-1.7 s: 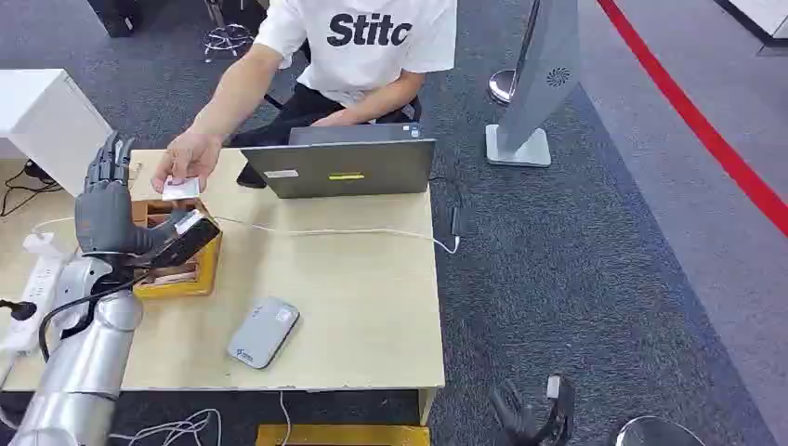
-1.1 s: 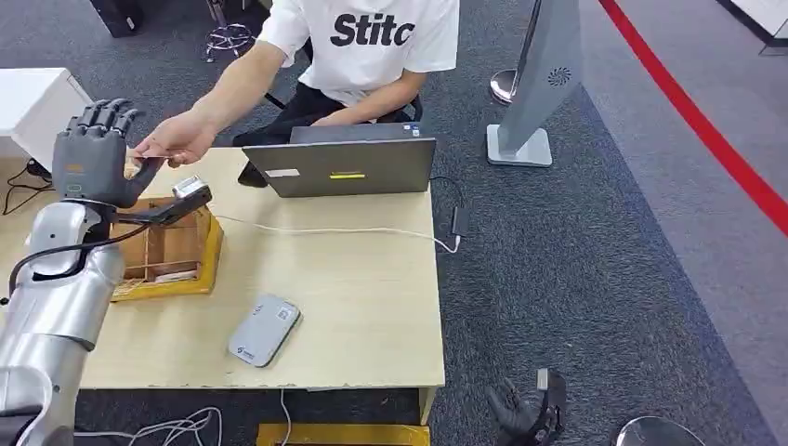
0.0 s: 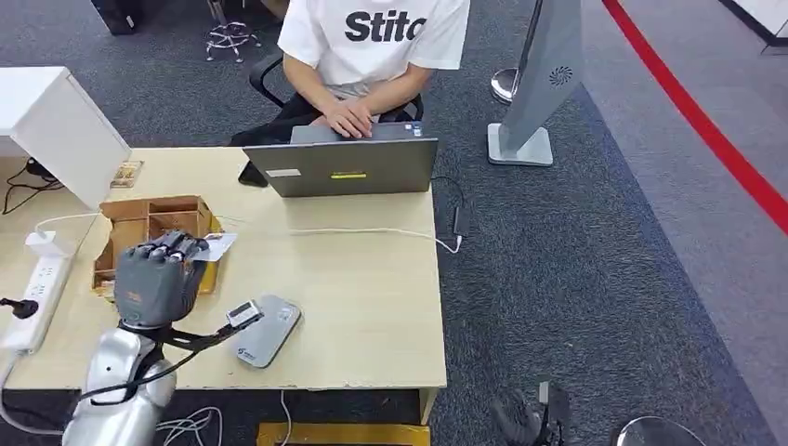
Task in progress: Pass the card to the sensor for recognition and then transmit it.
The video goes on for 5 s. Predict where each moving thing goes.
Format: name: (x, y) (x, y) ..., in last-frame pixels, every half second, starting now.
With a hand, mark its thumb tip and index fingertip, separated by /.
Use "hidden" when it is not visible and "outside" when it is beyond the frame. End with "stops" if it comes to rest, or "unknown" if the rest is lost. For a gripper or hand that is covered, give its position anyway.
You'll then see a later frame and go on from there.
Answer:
white ID card: (212, 246) (213, 275) (213, 303) (214, 331) (226, 327) (237, 323) (245, 318) (222, 263) (131, 181) (116, 157) (122, 147)
left robot hand: (202, 256)/(204, 244) (205, 282)/(206, 271) (208, 308)/(209, 297) (212, 334)/(211, 324) (221, 332)/(220, 321) (229, 329)/(229, 318) (235, 323)/(236, 312) (211, 272)/(213, 260) (121, 192)/(120, 180) (101, 178)/(98, 158) (101, 180)/(95, 150)
right robot hand: (517, 397)/(497, 403) (518, 398)/(499, 405) (519, 400)/(500, 407) (520, 402)/(501, 409) (520, 400)/(500, 408) (519, 397)/(499, 406) (517, 395)/(497, 404) (515, 393)/(495, 405) (507, 387)/(486, 399) (503, 383)/(482, 396) (501, 381)/(480, 394)
human hand on the left: (371, 134)/(362, 137) (371, 133)/(362, 136) (371, 132)/(363, 136) (371, 131)/(363, 136) (370, 130)/(363, 135) (369, 129)/(362, 134) (368, 128)/(362, 133) (369, 129)/(363, 134) (207, 105)/(206, 126) (146, 117)/(138, 130) (121, 139)/(102, 137)

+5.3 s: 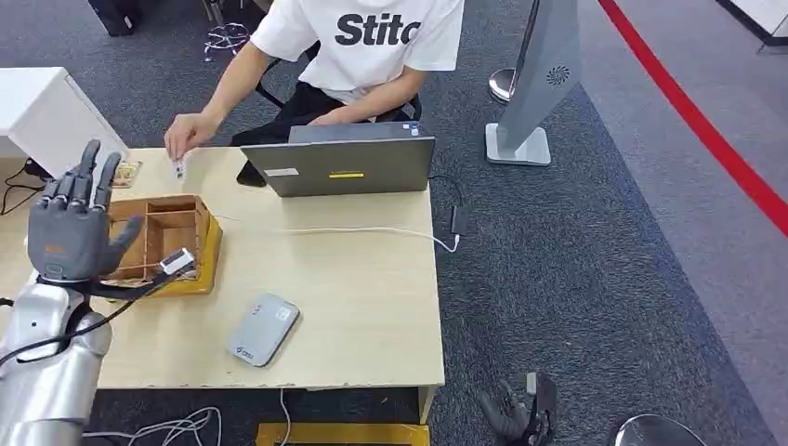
yellow patterned card: (121, 287) hidden hidden hidden (121, 287) (121, 287) (120, 284) (100, 244) (67, 177) (25, 116) (79, 105)
left robot hand: (137, 221)/(116, 155) (177, 271)/(164, 211) (174, 303)/(172, 244) (158, 305)/(159, 243) (143, 306)/(145, 243) (122, 307)/(122, 241) (112, 295)/(113, 268) (86, 250)/(89, 237) (48, 182)/(56, 169) (2, 128)/(2, 105) (31, 154)/(0, 127)
human hand on the left: (180, 156)/(171, 156) (362, 128)/(353, 134) (367, 129)/(359, 136) (365, 128)/(358, 134) (363, 127)/(356, 132) (364, 129)/(358, 134) (364, 128)/(358, 133) (329, 119)/(319, 128) (269, 103)/(254, 120) (79, 75)/(46, 112) (73, 91)/(63, 84)

